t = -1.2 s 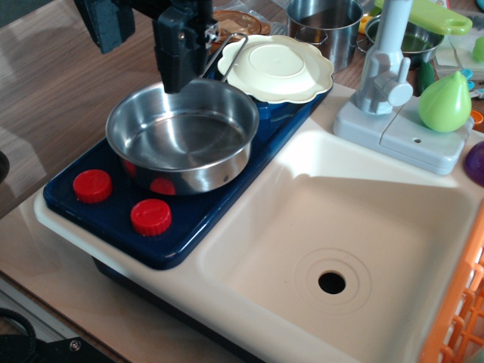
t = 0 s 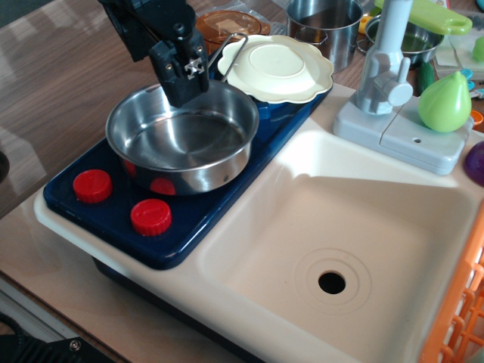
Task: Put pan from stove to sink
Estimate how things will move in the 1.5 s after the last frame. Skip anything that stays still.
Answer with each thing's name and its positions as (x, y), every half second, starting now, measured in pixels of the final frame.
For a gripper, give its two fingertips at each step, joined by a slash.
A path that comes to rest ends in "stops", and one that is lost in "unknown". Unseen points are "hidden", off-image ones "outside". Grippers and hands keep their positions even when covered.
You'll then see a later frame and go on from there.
steel pan with wire handle: (184, 133) (186, 135) (188, 136) (218, 144)
black robot gripper: (178, 105)/(138, 60) (172, 115)/(141, 83) (165, 124)/(143, 106) (176, 128)/(158, 117)

